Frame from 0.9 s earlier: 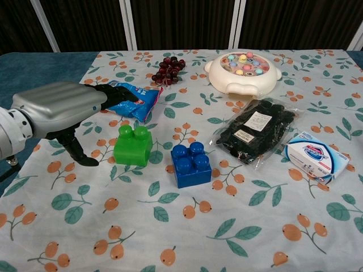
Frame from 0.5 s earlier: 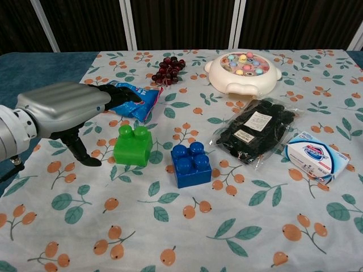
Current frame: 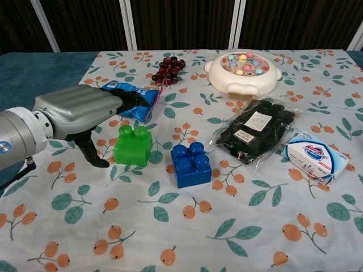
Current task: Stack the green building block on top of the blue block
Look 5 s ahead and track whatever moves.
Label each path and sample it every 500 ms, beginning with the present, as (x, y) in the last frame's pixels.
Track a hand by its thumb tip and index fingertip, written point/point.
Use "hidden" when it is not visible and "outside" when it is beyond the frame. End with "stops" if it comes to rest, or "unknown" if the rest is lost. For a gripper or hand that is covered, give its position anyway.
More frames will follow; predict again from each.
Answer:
green building block: (133, 146) (133, 146) (134, 147) (141, 136) (161, 120) (175, 121) (183, 125) (187, 128) (191, 132) (193, 138) (193, 142)
five-fingered robot hand: (108, 165)/(149, 105) (118, 167)/(151, 123) (127, 165)/(150, 134) (138, 153)/(157, 122) (162, 139)/(176, 105) (179, 140)/(187, 105) (189, 144)/(192, 109) (192, 146)/(195, 112) (196, 150)/(200, 116) (196, 157)/(202, 122) (195, 162)/(204, 121)

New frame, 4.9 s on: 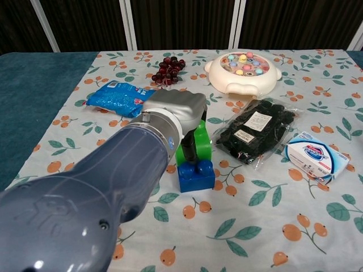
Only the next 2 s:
five-fingered robot hand: (195, 161)/(202, 125) (194, 164)/(211, 105) (172, 147)/(199, 79) (88, 111)/(119, 32) outside

